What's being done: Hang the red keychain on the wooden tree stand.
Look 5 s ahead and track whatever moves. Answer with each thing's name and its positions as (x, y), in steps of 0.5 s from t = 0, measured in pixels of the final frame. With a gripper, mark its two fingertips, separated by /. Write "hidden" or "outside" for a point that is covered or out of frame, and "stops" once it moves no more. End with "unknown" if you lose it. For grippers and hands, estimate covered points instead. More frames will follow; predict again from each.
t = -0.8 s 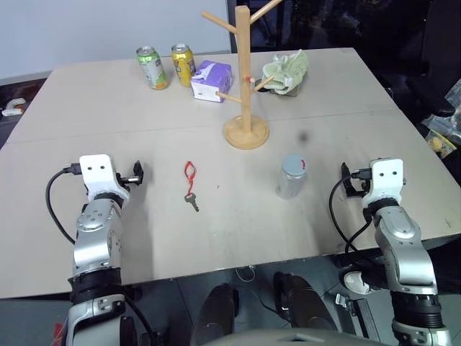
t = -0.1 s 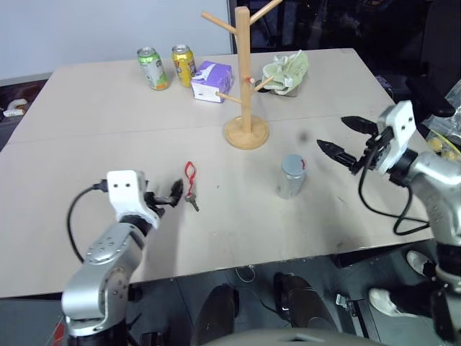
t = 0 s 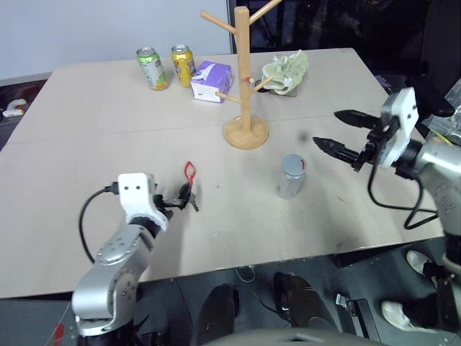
clear bottle with gray lid: (291, 177) (291, 177) (291, 177) (291, 177) (287, 175) (282, 173) (327, 147) (363, 126) (360, 130) (360, 132) (364, 133)
left gripper: (148, 181)/(189, 182) (163, 155)/(195, 166) (194, 158)/(208, 186) (213, 166)/(218, 202) (218, 166)/(224, 202) (223, 167)/(230, 203) (255, 146)/(265, 181) (281, 128)/(294, 162) (280, 128)/(292, 161) (263, 132)/(277, 163) (207, 156)/(233, 172)
right gripper: (313, 138)/(333, 113) (311, 164)/(327, 138) (297, 185)/(316, 162) (280, 185)/(306, 169) (274, 176)/(299, 164) (272, 170)/(295, 160) (318, 143)/(341, 134) (356, 120)/(377, 112) (349, 126)/(375, 117) (341, 132)/(368, 121) (312, 151)/(329, 129)

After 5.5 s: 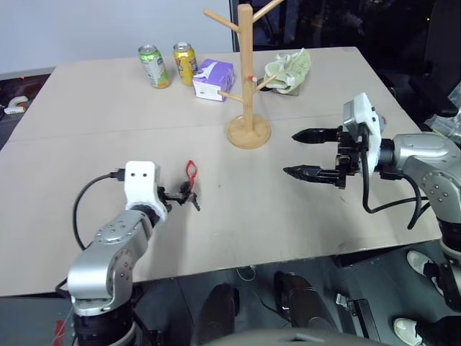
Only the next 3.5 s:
red keychain with key: (191, 186) (191, 186) (189, 185) (209, 143) (233, 103) (253, 97) (245, 92) (248, 97)
left gripper: (151, 180)/(189, 182) (169, 182)/(198, 183) (185, 182)/(190, 181) (203, 138)/(206, 140) (225, 97)/(228, 102) (243, 94)/(246, 99) (237, 88)/(239, 92) (219, 81)/(243, 110)
right gripper: (282, 169)/(291, 137) (284, 170)/(293, 138) (285, 169)/(295, 137) (284, 151)/(302, 121) (283, 128)/(310, 100) (285, 119)/(313, 92) (288, 120)/(318, 94) (292, 122)/(321, 94)

